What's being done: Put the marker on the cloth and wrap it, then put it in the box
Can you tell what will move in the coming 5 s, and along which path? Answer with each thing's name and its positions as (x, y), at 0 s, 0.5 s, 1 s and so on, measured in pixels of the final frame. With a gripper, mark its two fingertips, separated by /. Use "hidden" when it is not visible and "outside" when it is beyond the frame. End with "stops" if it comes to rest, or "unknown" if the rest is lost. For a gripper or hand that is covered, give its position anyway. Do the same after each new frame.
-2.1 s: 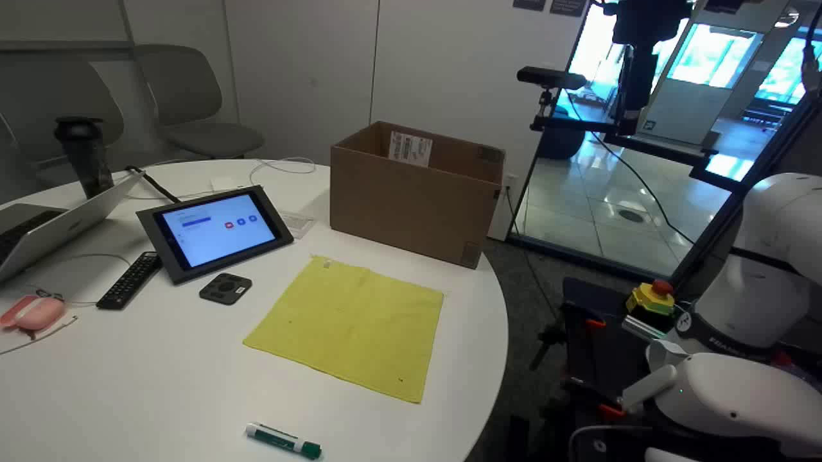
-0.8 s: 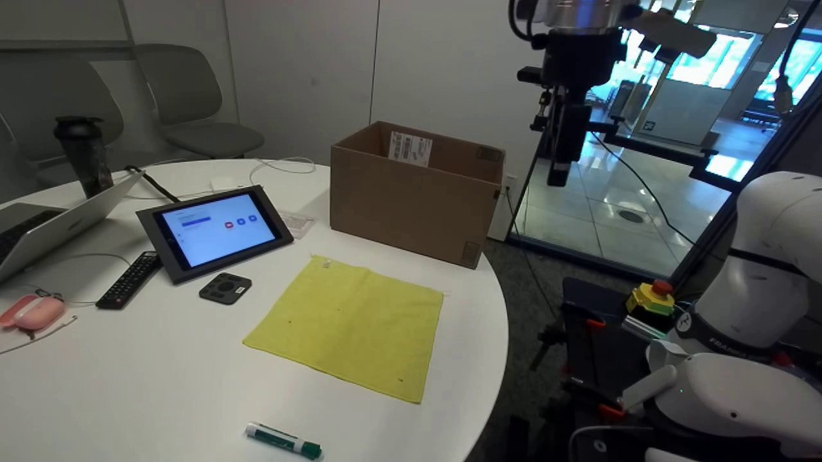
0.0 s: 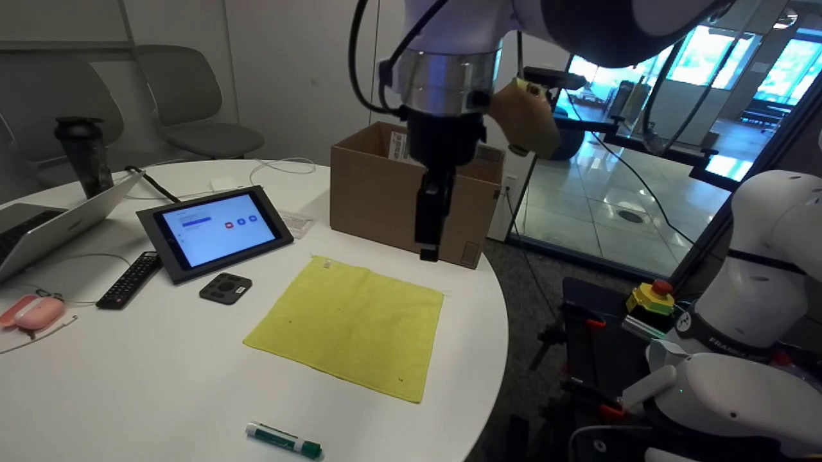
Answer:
green marker: (284, 441) (284, 441) (284, 441) (284, 441) (284, 441) (284, 441) (284, 441) (284, 441) (290, 414) (299, 372) (308, 331)
gripper: (437, 214)/(428, 255) (387, 273)/(375, 322) (353, 325)/(336, 381) (327, 371)/(297, 429) (313, 402)/(280, 460) (295, 403)/(266, 459) (290, 400)/(263, 452) (279, 413)/(261, 447) (279, 428)/(273, 440) (285, 400)/(279, 412) (294, 324)/(288, 333)

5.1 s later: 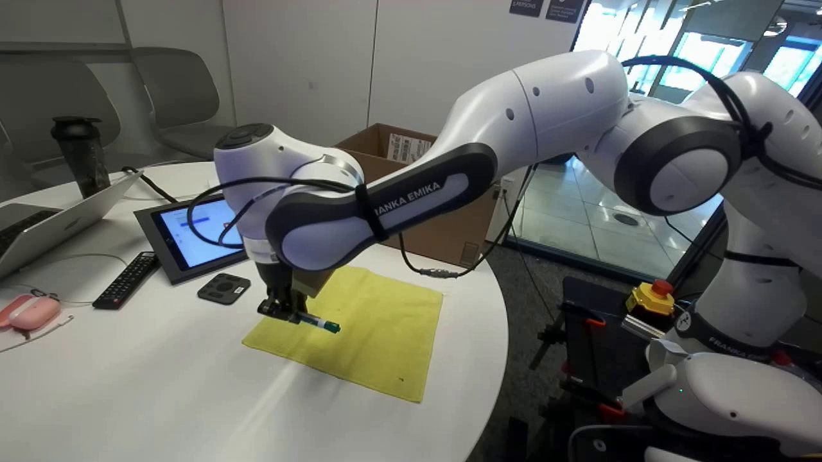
green marker: (311, 320) (336, 312) (361, 304) (369, 311) stops
gripper: (302, 311)/(297, 319) (332, 290)/(327, 296) (355, 297)/(350, 303) (366, 304)/(361, 310) (370, 297)/(356, 314) (379, 276)/(355, 302) (411, 257)/(386, 280) (450, 266)/(425, 285) (458, 285)/(430, 298) (454, 289)/(426, 301) (450, 292)/(427, 307)

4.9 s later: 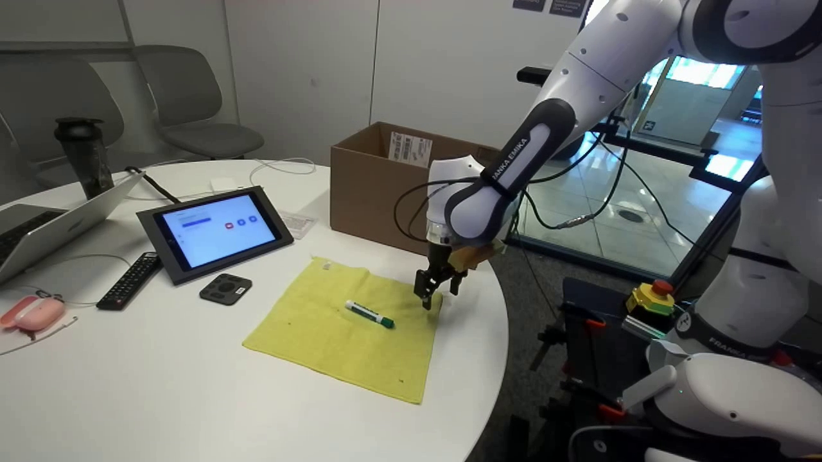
yellow cloth: (352, 326) (352, 326) (352, 326) (352, 326) (351, 326) (351, 326) (350, 328) (347, 337) (345, 346) (347, 351) (347, 352)
gripper: (453, 293)/(428, 307) (443, 288)/(423, 303) (437, 289)/(419, 306) (432, 295)/(420, 308) (422, 304)/(419, 307) (417, 304)/(416, 305) (411, 311)/(411, 312) (413, 359)/(413, 360) (416, 378)/(413, 390) (406, 359)/(393, 398) (390, 317)/(369, 358)

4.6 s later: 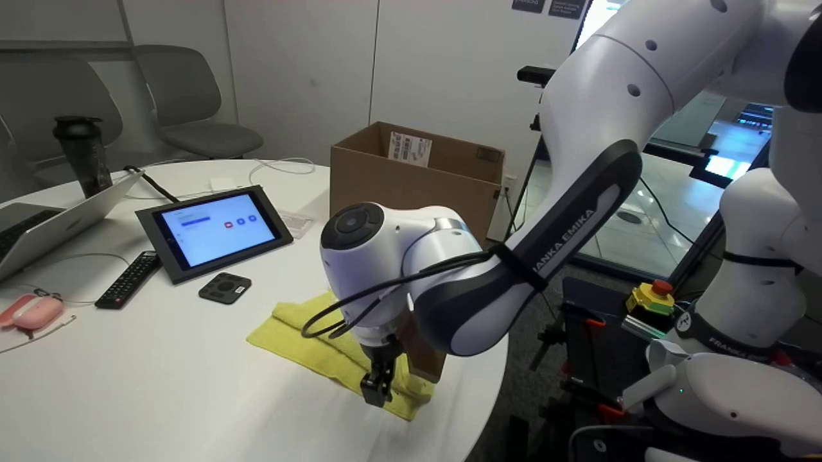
gripper: (402, 352)/(387, 395) (388, 308)/(366, 346) (369, 287)/(341, 315) (362, 287)/(335, 310) (362, 289)/(336, 311) (359, 299)/(341, 314) (350, 305)/(347, 308) (349, 305)/(348, 307) (351, 304)/(347, 307) (360, 295)/(342, 310) (364, 294)/(340, 314)

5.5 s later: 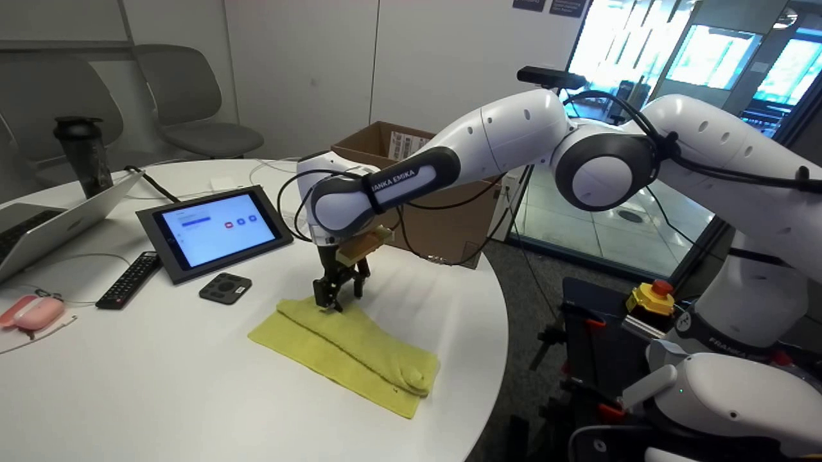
gripper: (360, 297)/(341, 312) (349, 307)/(345, 310) (343, 311)/(342, 311) (320, 299)/(320, 300) (314, 332)/(314, 333) (320, 351)/(311, 362) (311, 320)/(283, 350) (318, 296)/(297, 333) (348, 307)/(338, 346) (374, 319)/(369, 356) (418, 318)/(420, 351)

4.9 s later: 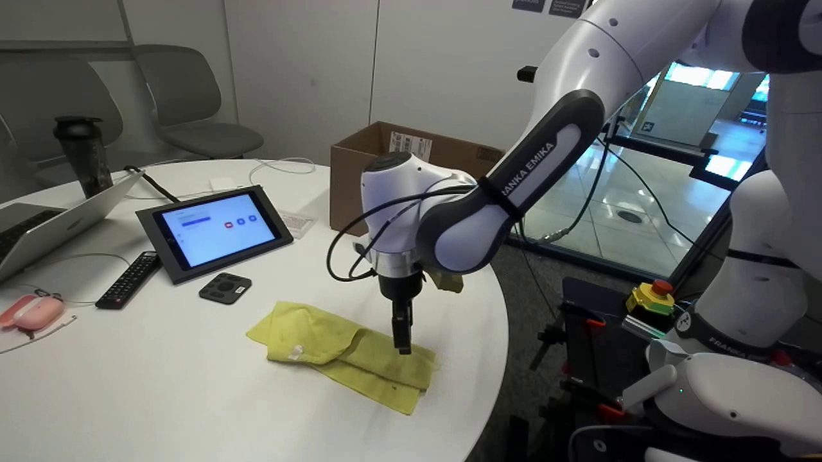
yellow cloth: (344, 354) (344, 354) (344, 354) (344, 354) (344, 354) (344, 354) (344, 354) (344, 353) (340, 349) (317, 340) (304, 335)
gripper: (406, 317)/(405, 351) (446, 326)/(453, 361) (452, 326)/(449, 363) (451, 333)/(443, 370) (435, 345)/(442, 386) (413, 347)/(428, 385) (410, 352)/(427, 389) (411, 355)/(425, 386) (410, 359)/(414, 369) (384, 347)/(386, 352) (349, 336)/(351, 340)

